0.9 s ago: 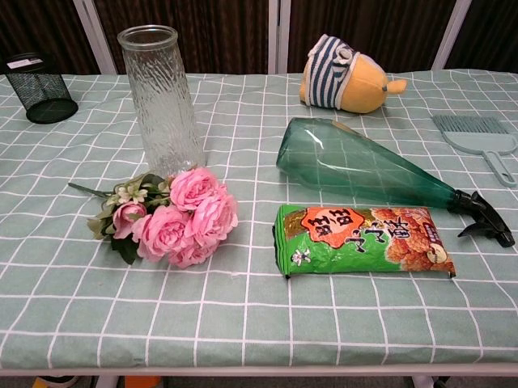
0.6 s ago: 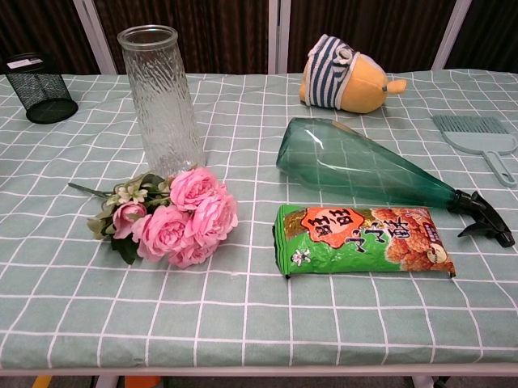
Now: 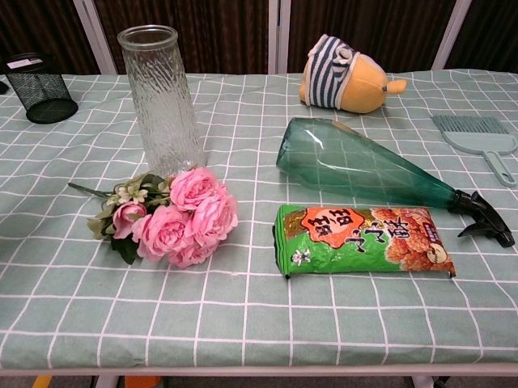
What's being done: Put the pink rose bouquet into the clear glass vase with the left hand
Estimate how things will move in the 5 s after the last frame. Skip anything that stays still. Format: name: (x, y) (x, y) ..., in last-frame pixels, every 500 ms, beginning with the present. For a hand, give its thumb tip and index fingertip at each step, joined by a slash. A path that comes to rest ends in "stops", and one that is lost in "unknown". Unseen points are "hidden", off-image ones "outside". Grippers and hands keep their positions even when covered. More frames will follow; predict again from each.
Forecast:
pink rose bouquet: (166, 216) (166, 216) (166, 216) (166, 216) (163, 218) (130, 207) (54, 125) hidden hidden hidden hidden
left five-fingered robot hand: (0, 198)/(7, 88) (94, 234)/(153, 122) (146, 246)/(203, 150) (168, 261)/(226, 173) (183, 264)/(230, 195) (172, 236)/(199, 178) (106, 145)/(124, 89) outside outside outside outside

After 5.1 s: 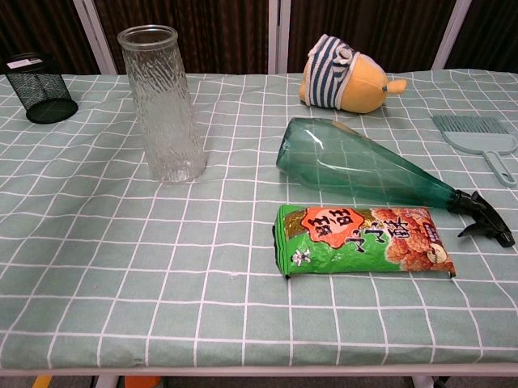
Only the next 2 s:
pink rose bouquet: hidden (138, 3) (140, 9) (150, 18) (150, 18)

